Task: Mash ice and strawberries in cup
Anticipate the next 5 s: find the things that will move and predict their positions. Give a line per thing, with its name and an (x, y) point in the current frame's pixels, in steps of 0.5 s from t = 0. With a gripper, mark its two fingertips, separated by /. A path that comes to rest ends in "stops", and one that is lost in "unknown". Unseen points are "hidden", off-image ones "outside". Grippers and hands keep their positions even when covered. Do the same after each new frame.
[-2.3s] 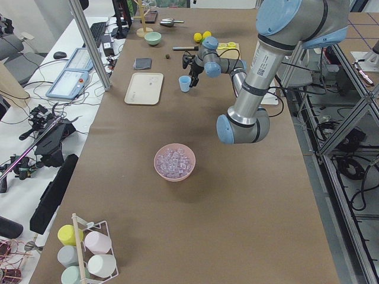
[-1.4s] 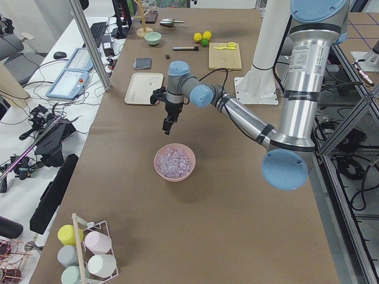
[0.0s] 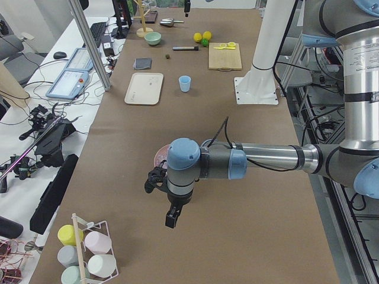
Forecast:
small dark strawberry: (168, 56) (168, 56) (168, 56) (168, 56) (168, 56) (167, 56) (167, 57) (166, 57) (171, 62) (177, 67) (182, 71)
robot's left gripper: (173, 225)/(183, 203) (173, 225)/(183, 203) (174, 227)/(185, 206) (180, 225)/(189, 203) (183, 227)/(191, 205) (182, 226)/(190, 204) (181, 226)/(190, 204) stops
robot's right gripper: (187, 18)/(186, 14) (175, 35)/(174, 30) (168, 48)/(168, 43) (168, 54)/(168, 47) (169, 58)/(168, 52) (168, 60)/(167, 54) (168, 60)/(168, 57) (166, 60)/(166, 57) (169, 64)/(168, 62) (178, 69)/(177, 67) (183, 74)/(182, 72)

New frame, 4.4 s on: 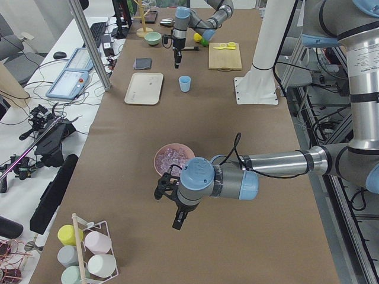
small dark strawberry: (176, 66) (181, 70) (186, 74) hidden hidden hidden hidden hidden hidden hidden hidden
robot's left gripper: (178, 223)/(187, 202) (179, 224)/(188, 202) (179, 224)/(188, 202) (179, 225)/(188, 203) (182, 227)/(190, 205) (185, 230)/(193, 207) (187, 230)/(193, 207) (188, 231)/(193, 207) (188, 231)/(193, 208) (189, 233)/(194, 209) (190, 234)/(195, 210)
robot's right gripper: (176, 69)/(175, 67) (182, 73)/(181, 72) (185, 76)/(184, 73) (187, 75)/(186, 70) (184, 68)/(184, 61) (177, 53)/(176, 46) (177, 43)/(175, 36) (177, 44)/(176, 37) (176, 47)/(176, 40) (176, 48)/(177, 41) (177, 49)/(178, 42)

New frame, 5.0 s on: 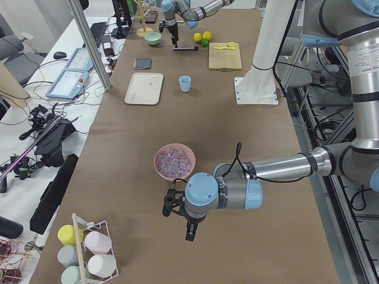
metal muddler with black tip: (185, 49) (185, 49) (185, 49) (184, 48) (182, 48) (181, 47) (181, 45) (180, 42) (182, 48) (184, 55) (186, 62)
robot's right gripper: (177, 48)/(178, 42) (179, 52)/(180, 46) (180, 52)/(181, 47) (180, 52)/(181, 49) (179, 51)/(179, 49) (176, 49)/(175, 47) (175, 45)/(174, 44) (175, 42)/(173, 41) (177, 45)/(174, 45) (183, 55)/(180, 54) (183, 56)/(180, 55)

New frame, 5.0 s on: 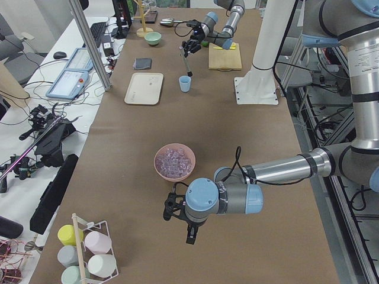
metal muddler with black tip: (186, 62) (184, 65) (183, 67) (182, 68) (182, 69) (182, 70) (182, 68) (184, 60) (187, 55) (190, 52) (194, 49)
robot's left gripper: (190, 237)/(195, 213) (191, 237)/(196, 214) (191, 238)/(196, 214) (192, 238)/(196, 215) (192, 240)/(197, 216) (192, 240)/(197, 216) (193, 240)/(197, 217) (195, 243)/(199, 219) (196, 244)/(200, 220) stops
robot's right gripper: (183, 57)/(180, 56) (180, 56)/(177, 55) (180, 64)/(177, 63) (179, 63)/(176, 61) (180, 58)/(177, 57) (180, 66)/(177, 64) (180, 64)/(177, 63) (180, 54)/(177, 53) (180, 52)/(179, 51) (184, 54)/(184, 52) (188, 50)/(188, 48)

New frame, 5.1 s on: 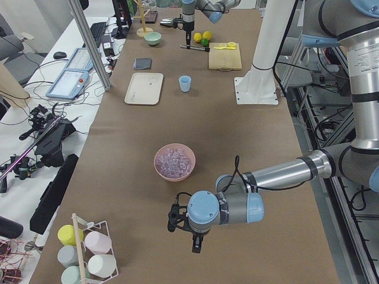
metal muddler with black tip: (195, 48) (189, 44) (185, 42) (186, 44) (187, 46) stops
robot's left gripper: (197, 245)/(200, 221) (196, 245)/(200, 221) (196, 245)/(200, 221) (195, 245)/(199, 221) (195, 244)/(199, 221) (194, 244)/(199, 221) (195, 245)/(199, 221) (195, 246)/(199, 222) (190, 233)/(191, 210) (189, 222)/(188, 200) (189, 222)/(189, 200)
robot's right gripper: (188, 49)/(189, 47) (184, 45)/(185, 43) (179, 44)/(179, 42) (181, 47)/(181, 45) (182, 49)/(182, 47) (182, 50)/(182, 47) (181, 51)/(181, 45) (179, 51)/(179, 44) (173, 46)/(173, 40) (171, 34)/(171, 28) (182, 15)/(180, 9)

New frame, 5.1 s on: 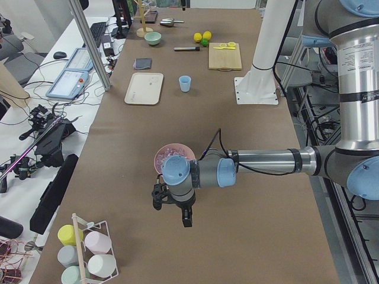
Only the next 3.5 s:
robot's right gripper: (185, 12)/(183, 6) (197, 6)/(196, 1) (199, 5)/outside (199, 4)/outside (198, 2)/outside stops

